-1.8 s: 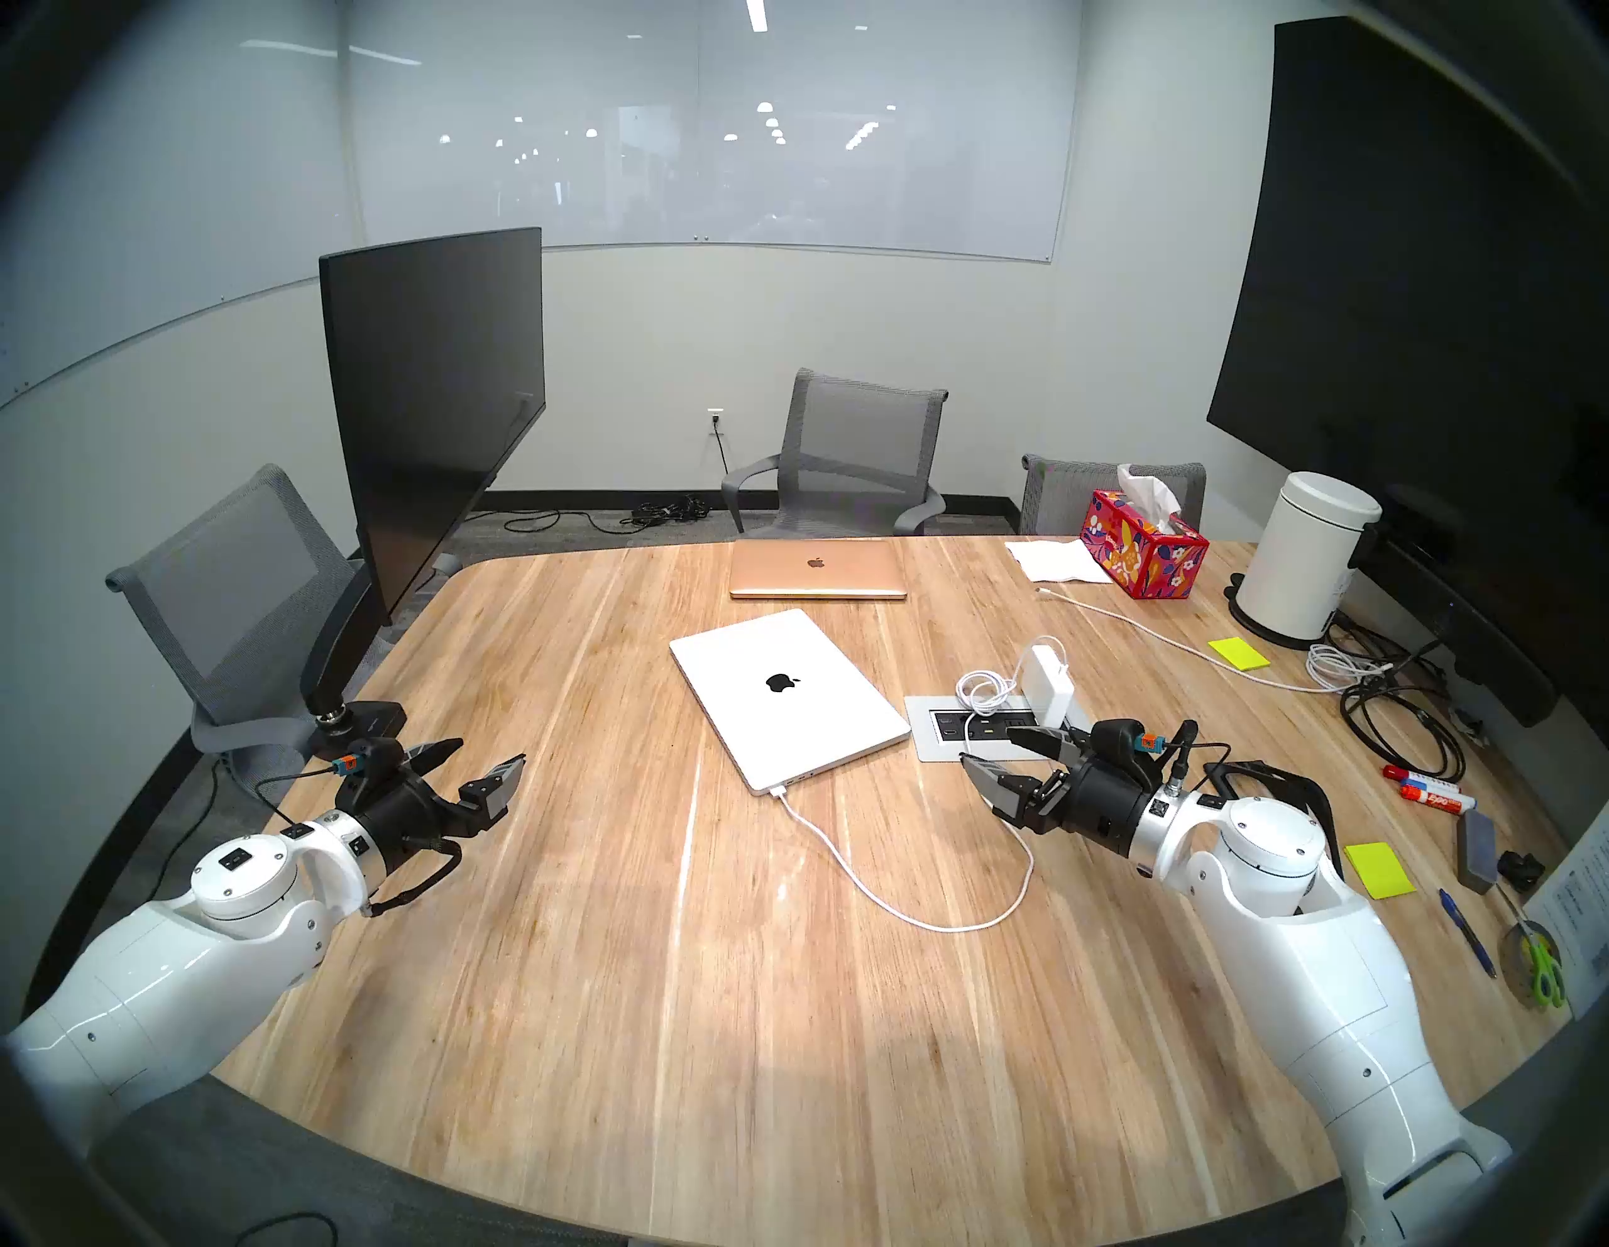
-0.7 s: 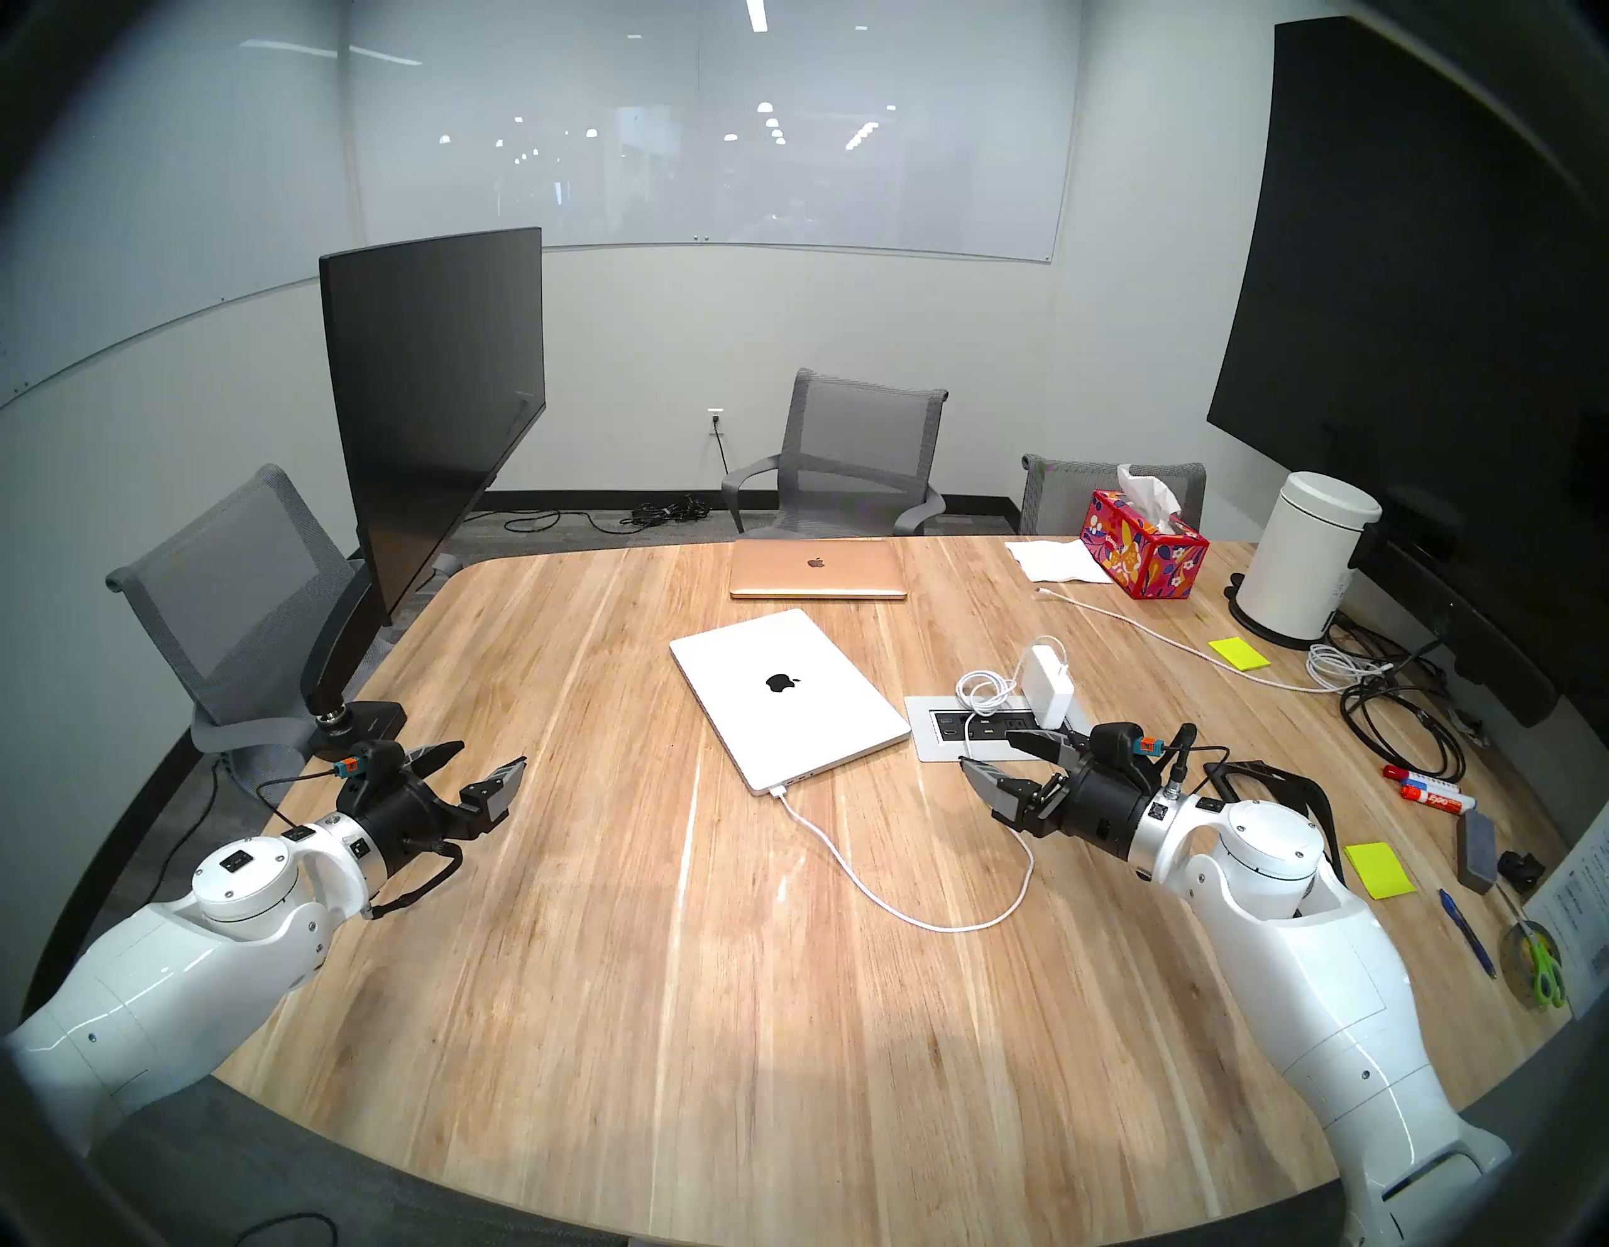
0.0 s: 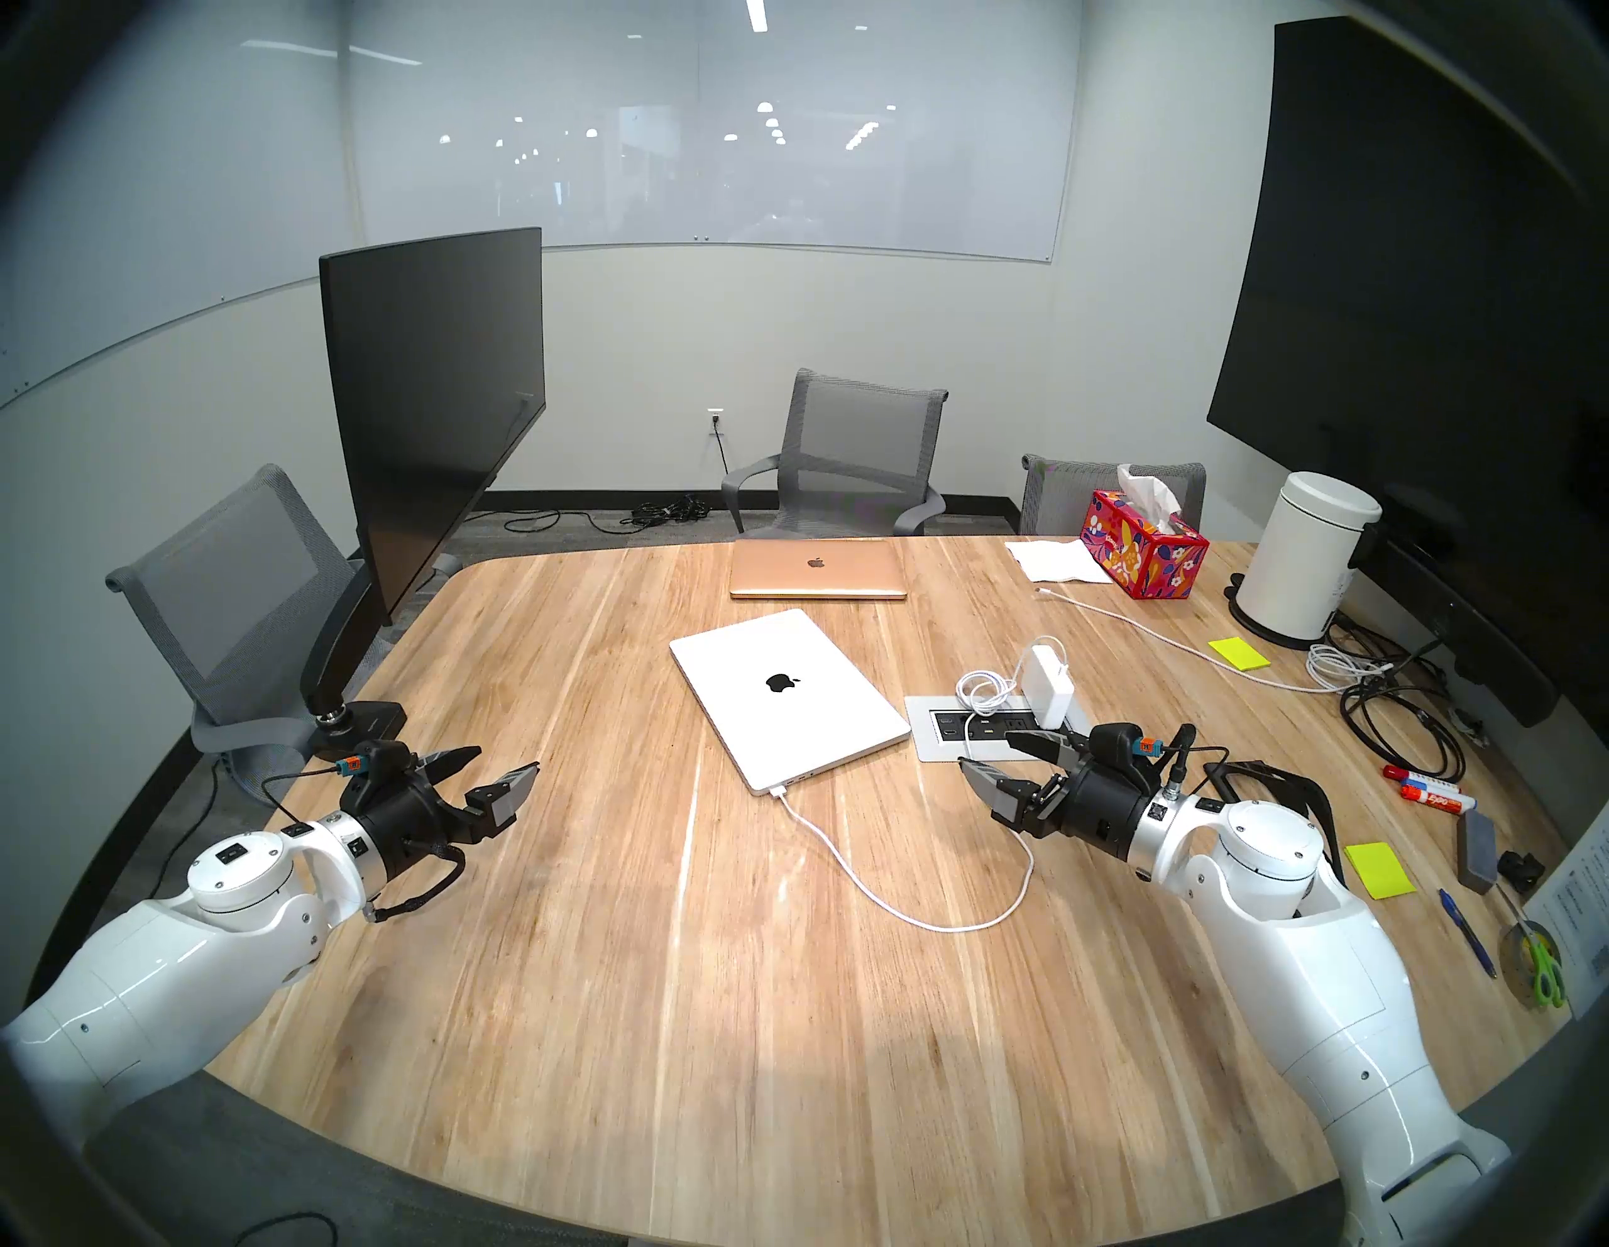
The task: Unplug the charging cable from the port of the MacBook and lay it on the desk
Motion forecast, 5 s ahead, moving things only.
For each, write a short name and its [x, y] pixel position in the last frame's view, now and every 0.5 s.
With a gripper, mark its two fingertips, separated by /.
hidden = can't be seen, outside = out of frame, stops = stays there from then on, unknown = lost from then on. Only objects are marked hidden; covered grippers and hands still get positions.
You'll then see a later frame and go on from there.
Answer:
robot's left gripper: [482, 747]/[537, 761] [521, 753]/[573, 769] [552, 759]/[607, 776] [596, 775]/[654, 790] [649, 792]/[709, 808] [691, 800]/[752, 816] [731, 801]/[792, 811] [760, 817]/[824, 817] [779, 823]/[846, 819] [771, 813]/[839, 807] [786, 804]/[856, 797]

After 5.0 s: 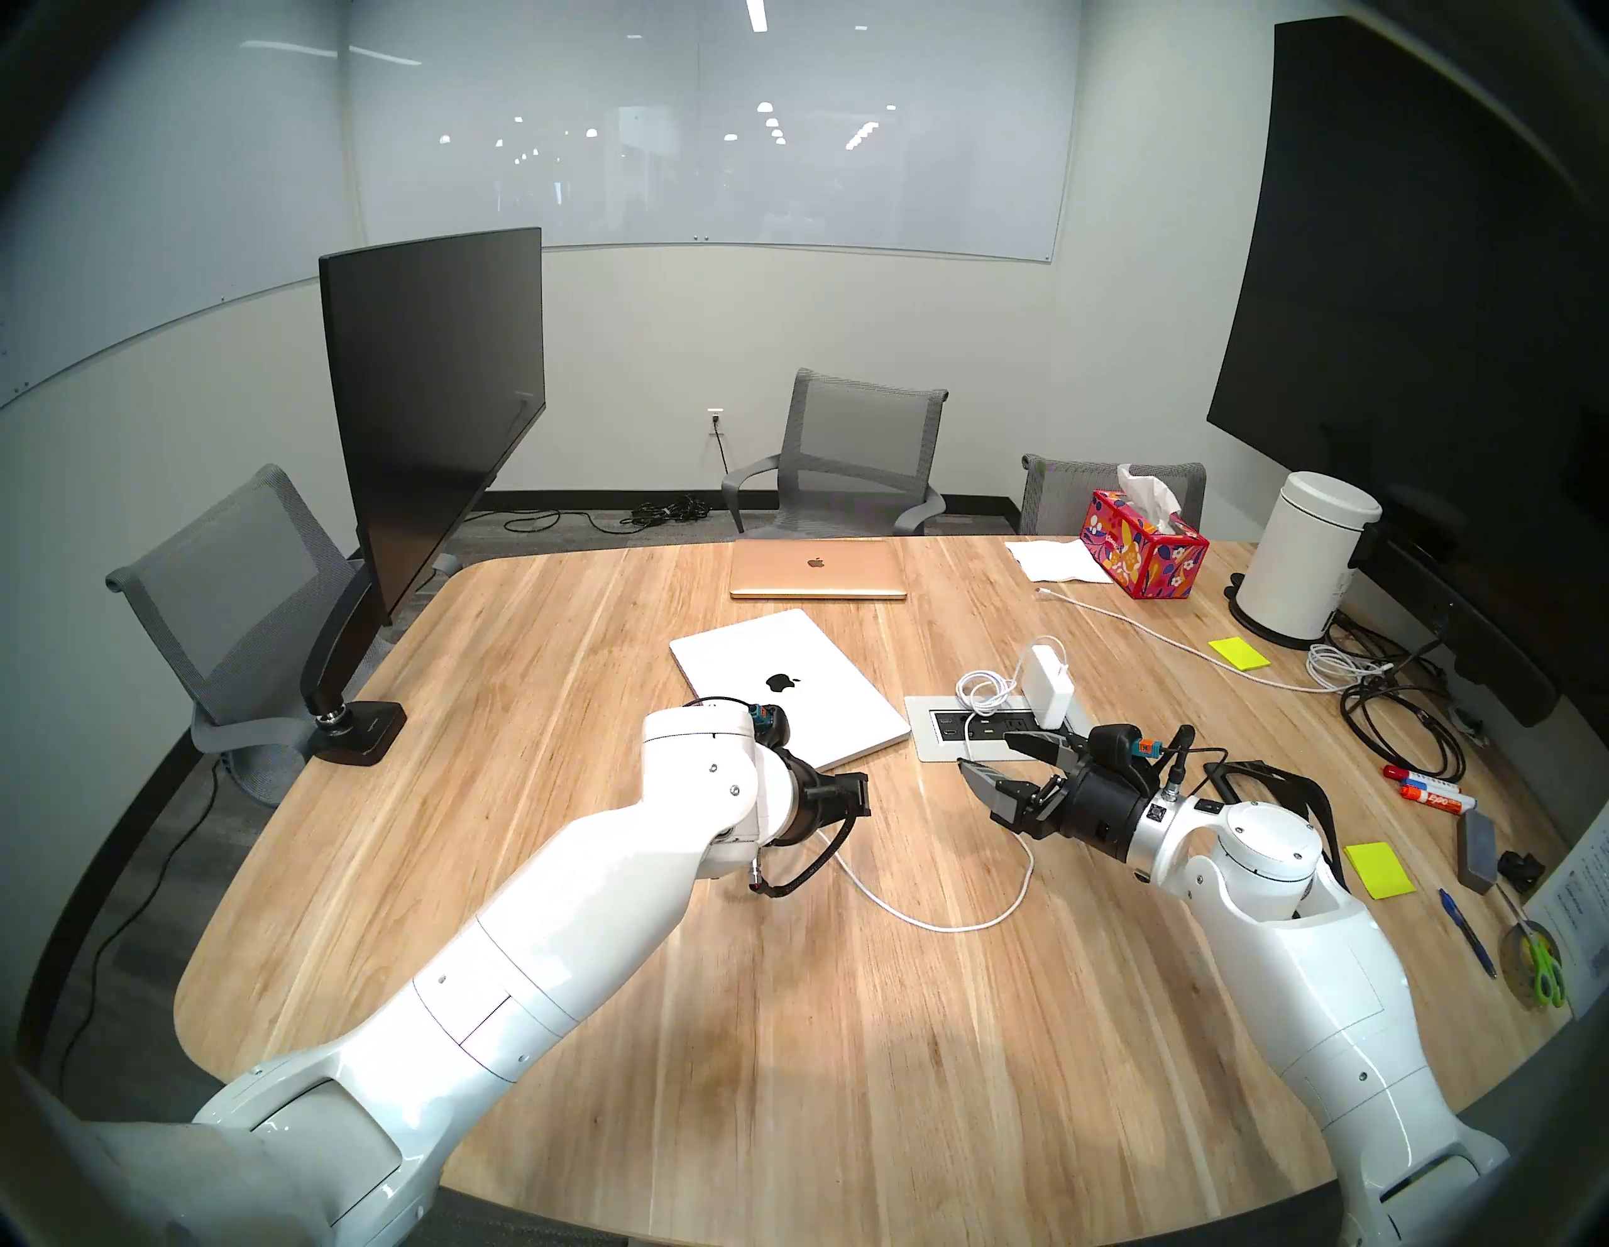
robot's left gripper: [786, 804]/[856, 797] [789, 810]/[861, 801] [804, 817]/[875, 806] [796, 800]/[866, 788] [790, 794]/[861, 782] [782, 805]/[853, 794] [771, 811]/[841, 801] [771, 817]/[840, 809] [783, 821]/[841, 816] [796, 819]/[826, 817] [810, 820]/[812, 820]

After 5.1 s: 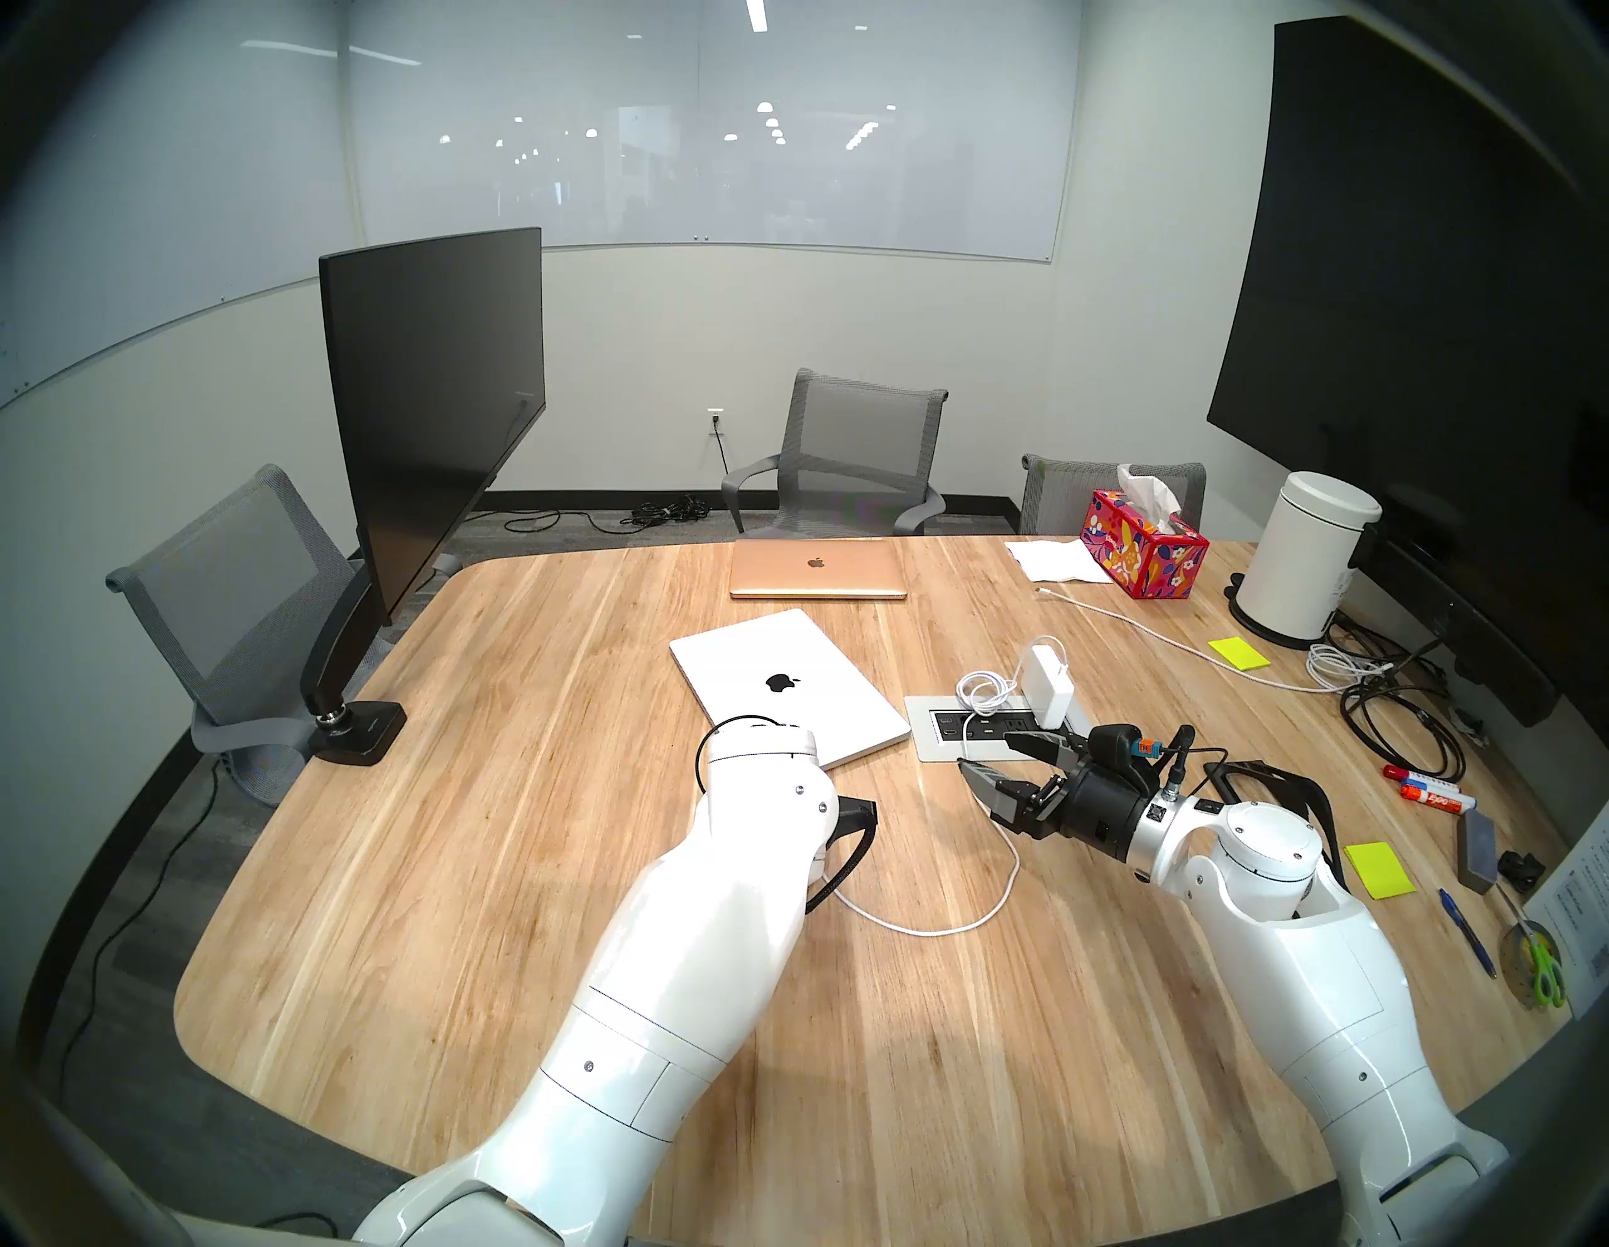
robot's left gripper: [810, 820]/[812, 820] [806, 807]/[809, 807] [793, 786]/[796, 786] [774, 793]/[812, 791] [784, 808]/[813, 805] [792, 818]/[820, 816] [781, 820]/[826, 817] [776, 821]/[819, 818] [783, 828]/[818, 826] [794, 830]/[815, 829] [802, 826]/[807, 826]

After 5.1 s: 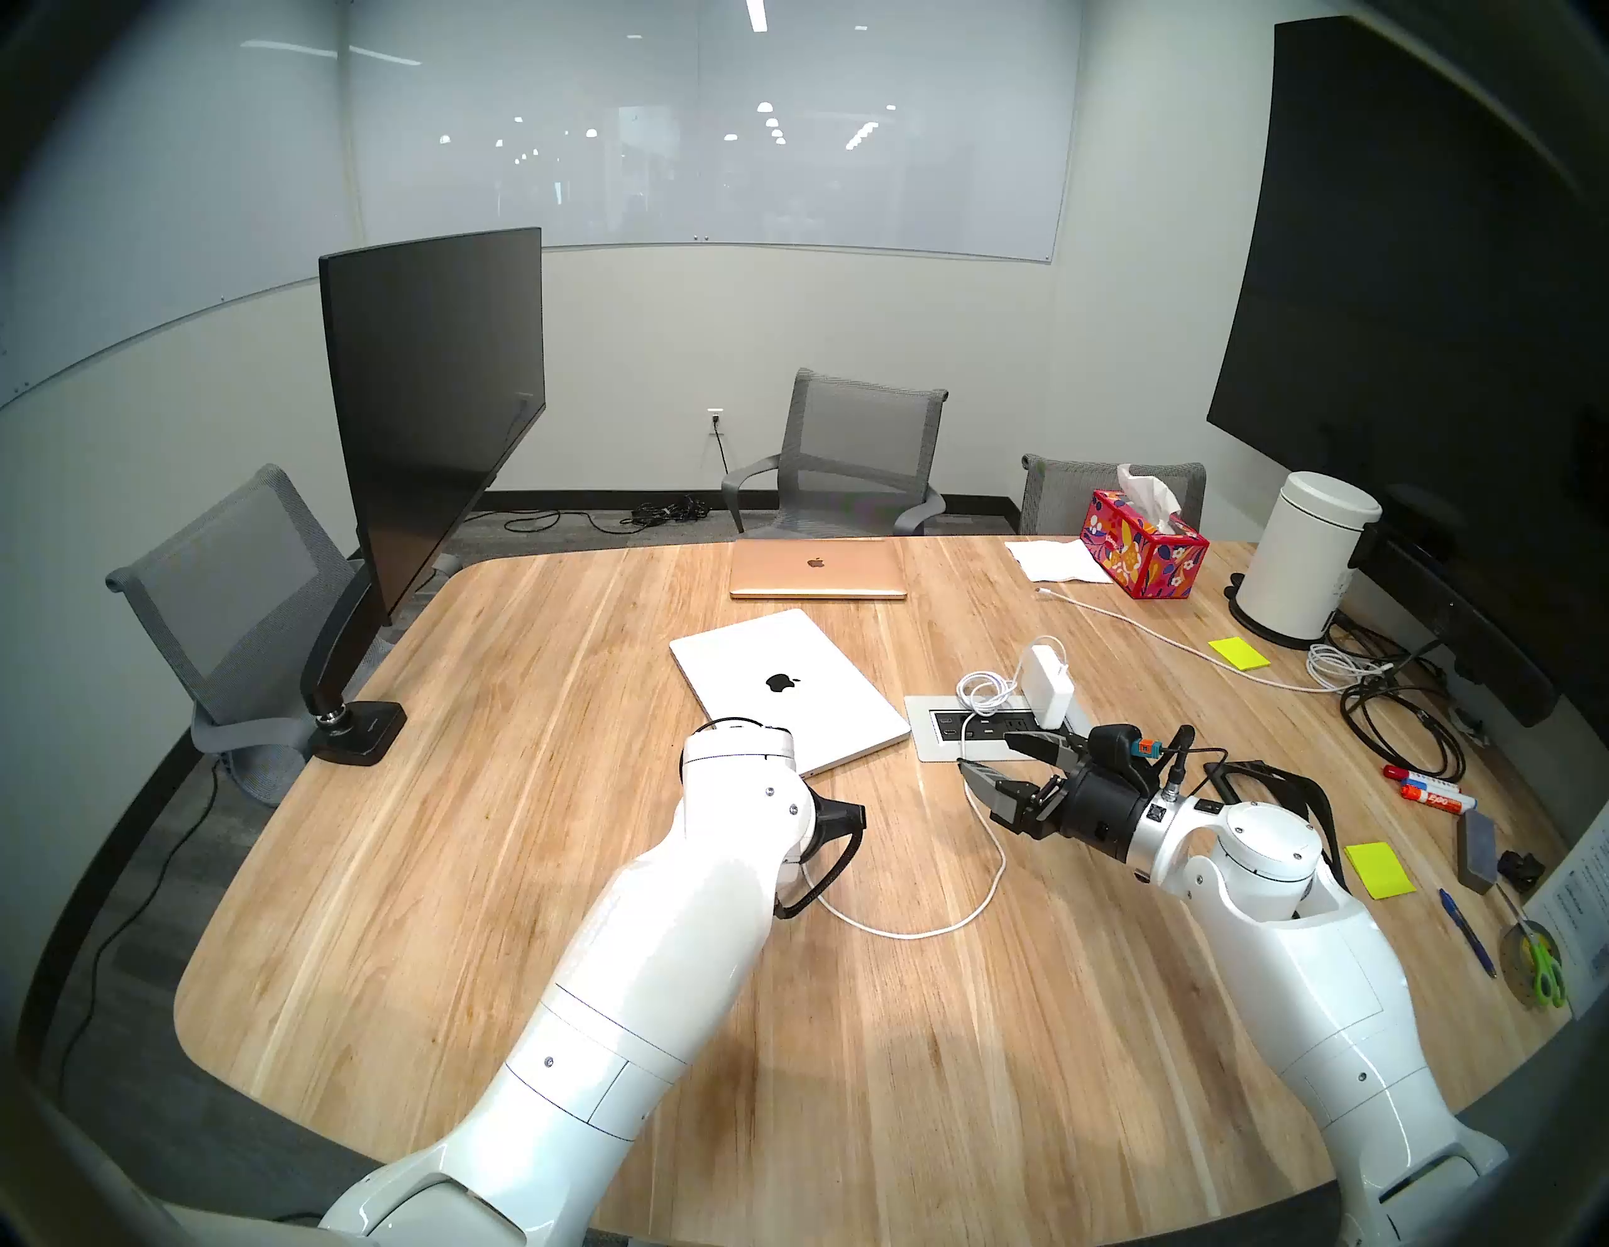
white charging cable: [978, 815] [970, 810] [965, 810] [960, 807] [949, 803] [928, 798] [905, 803] [882, 810] [859, 808] stops
robot's left gripper: [802, 824]/[807, 823] [790, 805]/[794, 805] [786, 791]/[788, 791] [780, 789]/[783, 789] [750, 792]/[752, 791] [696, 809]/[699, 809] [649, 826]/[652, 826] [615, 834]/[618, 834] [592, 837]/[595, 837] [583, 851]/[586, 852] [585, 854]/[588, 854]

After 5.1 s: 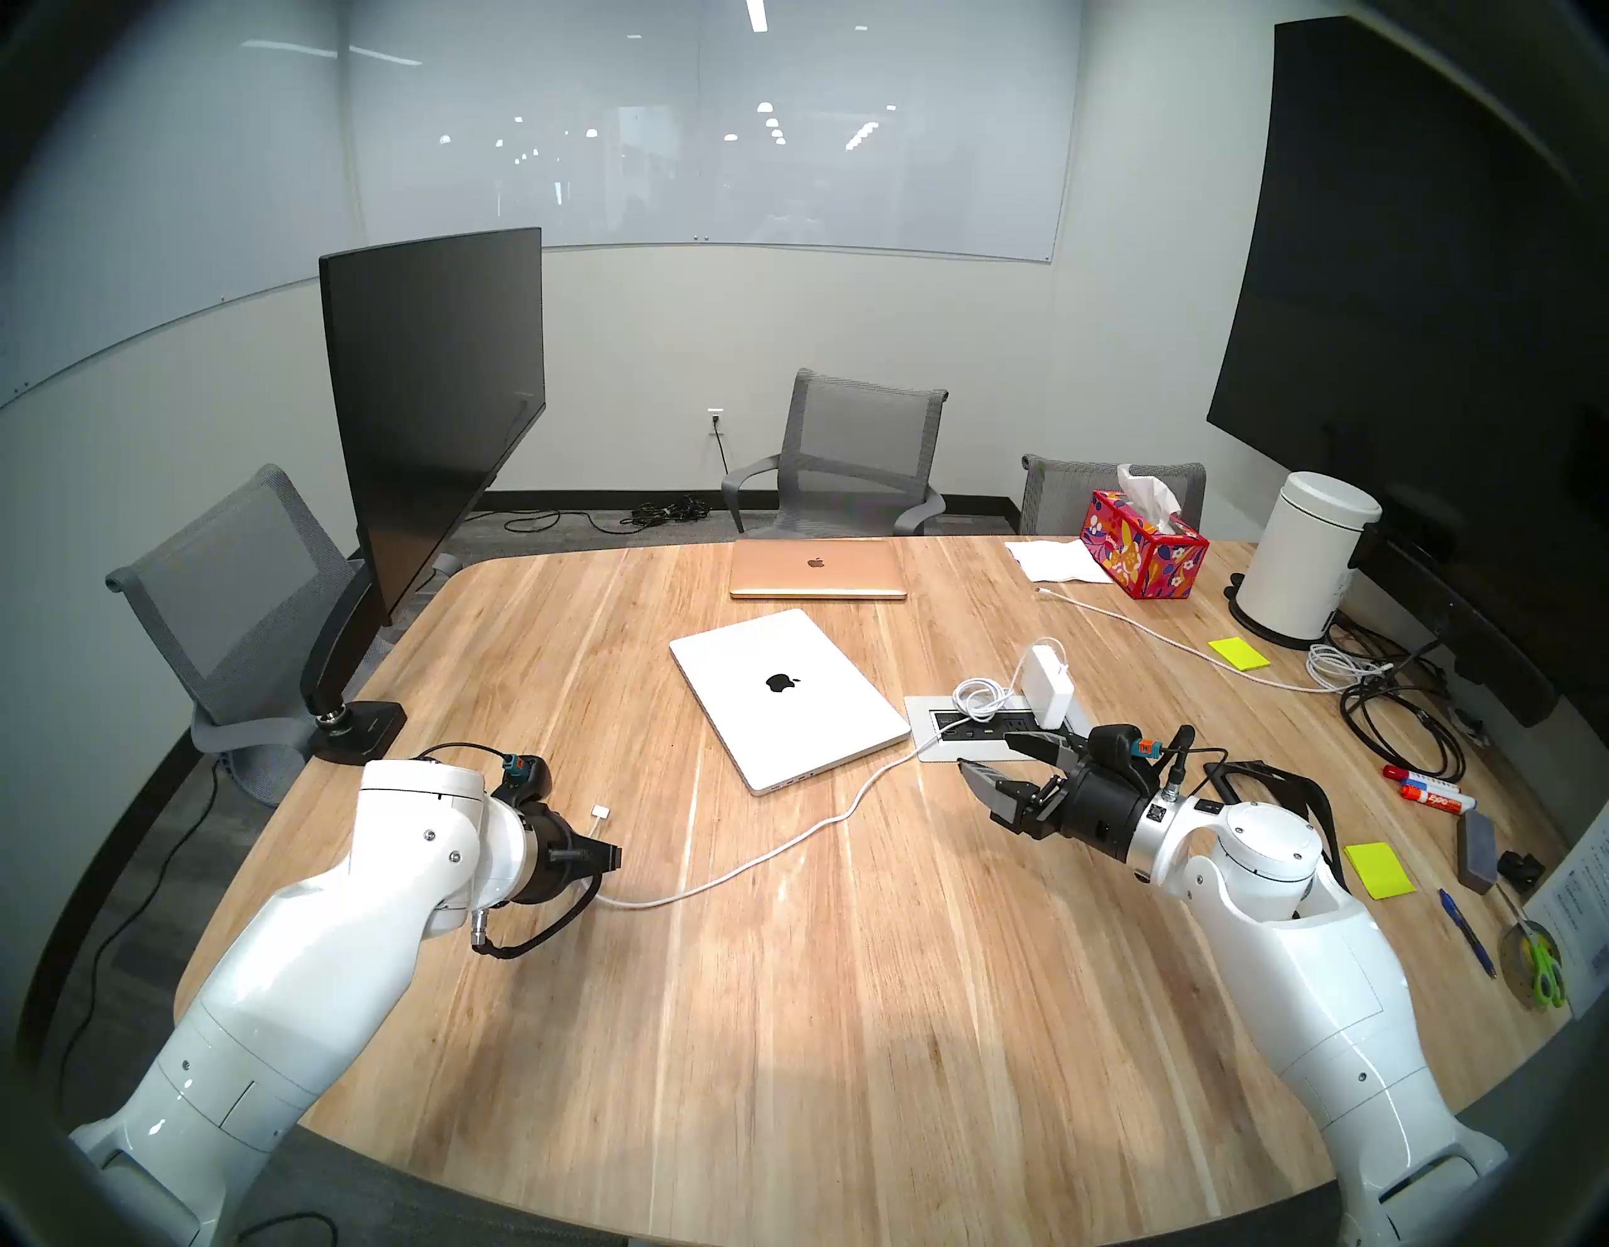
robot's left gripper: [585, 855]/[588, 855] [579, 857]/[591, 858] [568, 854]/[602, 855] [561, 833]/[599, 834] [548, 783]/[582, 783] [519, 744]/[576, 746] [505, 739]/[566, 751] [514, 736]/[566, 763] [532, 758]/[574, 796] [533, 743]/[574, 781] [535, 739]/[576, 778]

